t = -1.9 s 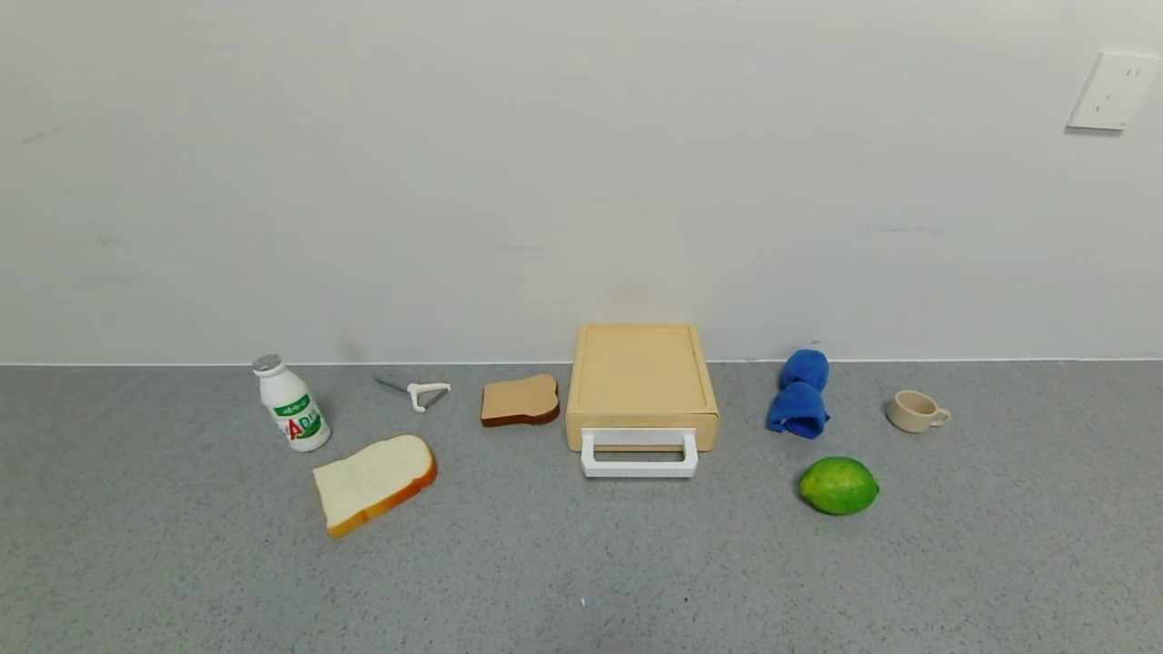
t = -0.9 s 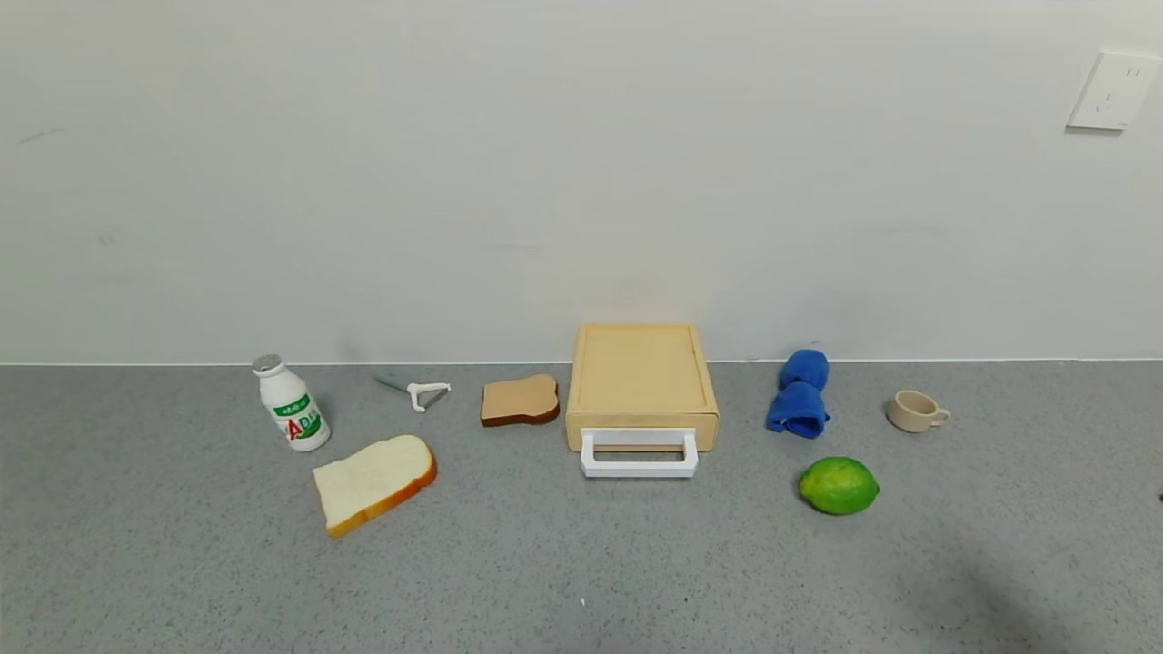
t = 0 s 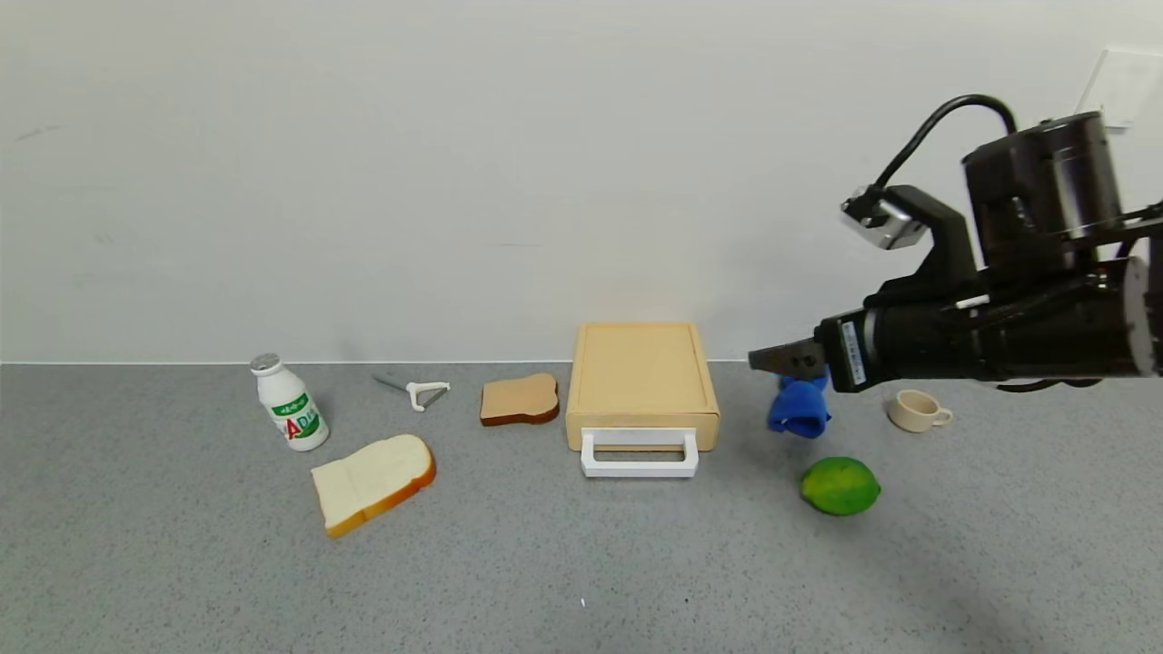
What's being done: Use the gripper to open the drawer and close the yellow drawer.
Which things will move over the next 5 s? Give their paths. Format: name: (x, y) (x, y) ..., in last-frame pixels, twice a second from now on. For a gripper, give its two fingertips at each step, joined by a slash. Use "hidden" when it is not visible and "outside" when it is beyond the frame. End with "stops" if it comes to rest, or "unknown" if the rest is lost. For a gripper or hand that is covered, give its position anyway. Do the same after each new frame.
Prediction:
robot's right gripper: (750, 364)/(825, 341) (670, 412)/(744, 390) (634, 431)/(713, 415) (633, 450)/(676, 440) (644, 451)/(648, 449) (633, 441)/(636, 438) (621, 445)/(624, 443) (615, 448)/(618, 446) (614, 447)/(617, 445) (612, 456)/(615, 454) (611, 475)/(615, 473)

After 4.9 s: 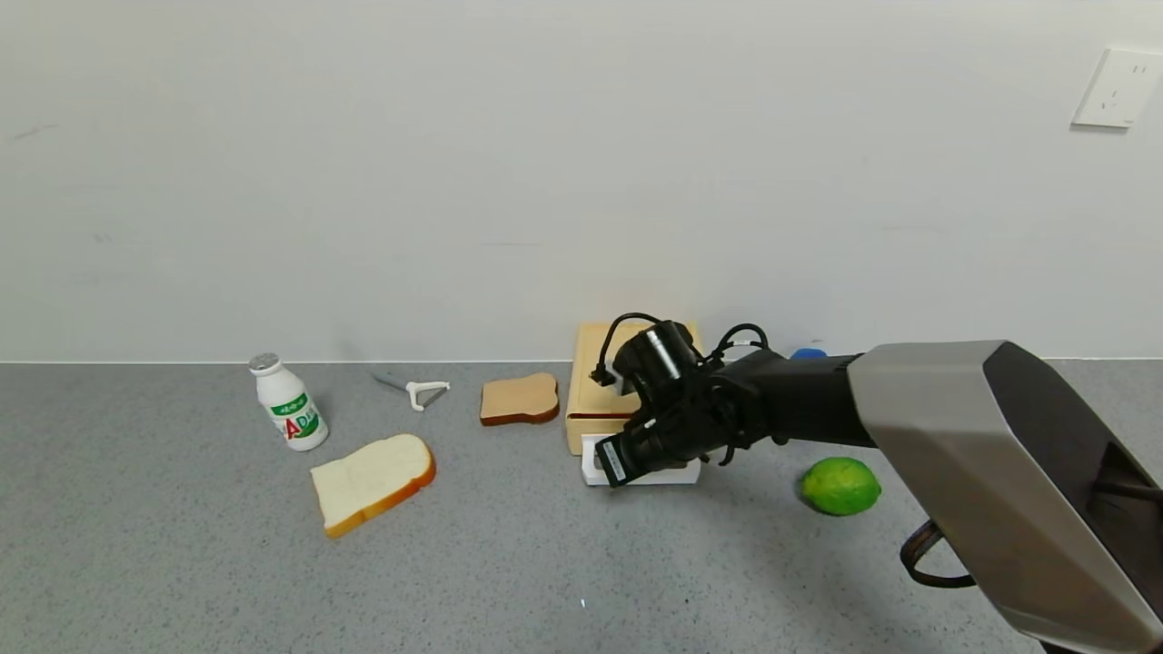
yellow drawer with white handle: (642, 403) (643, 415) (645, 432) (647, 444) (648, 465) (650, 485) stops
robot's right gripper: (610, 472)/(614, 470) (614, 491)/(618, 490) (614, 513)/(618, 512) (619, 529)/(624, 528) (621, 554)/(626, 553) (621, 580)/(626, 579) (619, 584)/(624, 583) (631, 565)/(636, 564) (726, 525)/(731, 523) (859, 475)/(862, 473) (880, 434)/(883, 432)

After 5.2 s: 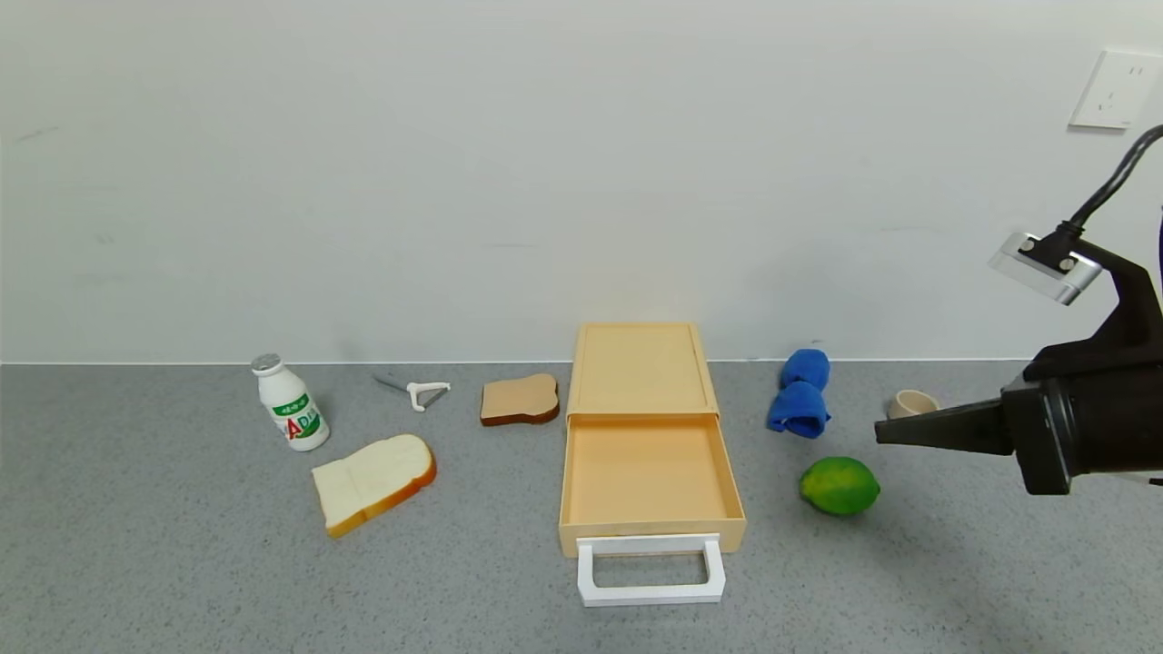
yellow drawer with white handle: (651, 494) (651, 494) (651, 494) (651, 494) (651, 494) (651, 494) (651, 494) (649, 492) (643, 483) (645, 470) (643, 470)
robot's right gripper: (881, 437)/(884, 435) (862, 476)/(865, 474) (736, 527)/(740, 525) (659, 565)/(664, 563) (630, 570)/(635, 568) (620, 565)/(625, 563) (612, 556)/(617, 554) (610, 548)/(615, 546) (609, 531)/(614, 529) (617, 523)/(622, 522) (623, 521)/(627, 520)

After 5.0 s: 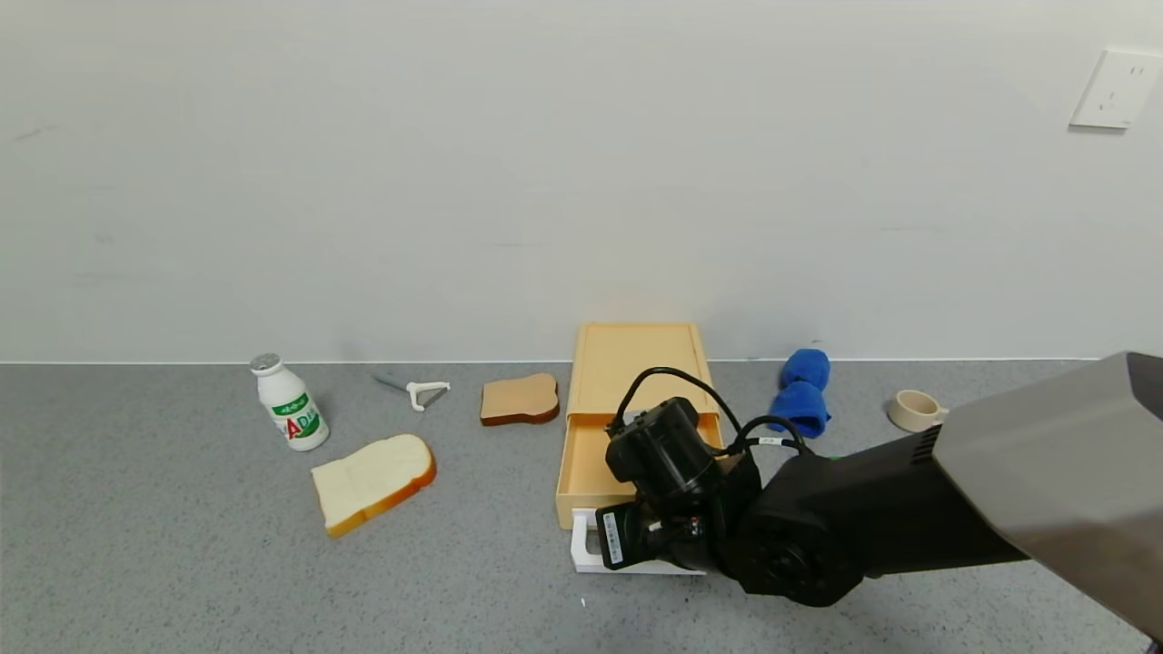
yellow drawer with white handle: (643, 470) (643, 456) (643, 434) (642, 412) (642, 399) stops
robot's right gripper: (623, 521)/(627, 520) (633, 500)/(637, 499) (640, 477)/(644, 476) (646, 450)/(650, 449) (650, 436)/(654, 436) (650, 436)/(654, 435) (653, 437)/(657, 436) (691, 423)/(696, 421) (752, 420)/(773, 412) (759, 429)/(815, 410) (845, 464)/(922, 436)

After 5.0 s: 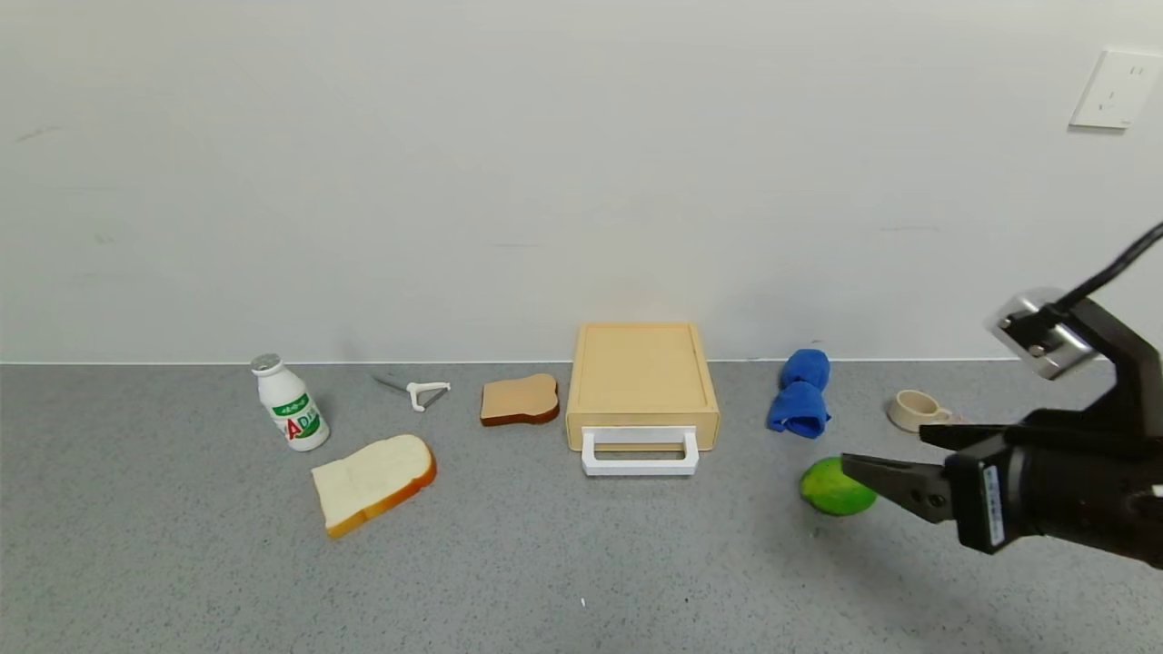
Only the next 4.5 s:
robot's right gripper: (845, 464)/(922, 436) (1031, 499)/(1146, 478) outside outside outside outside outside stops

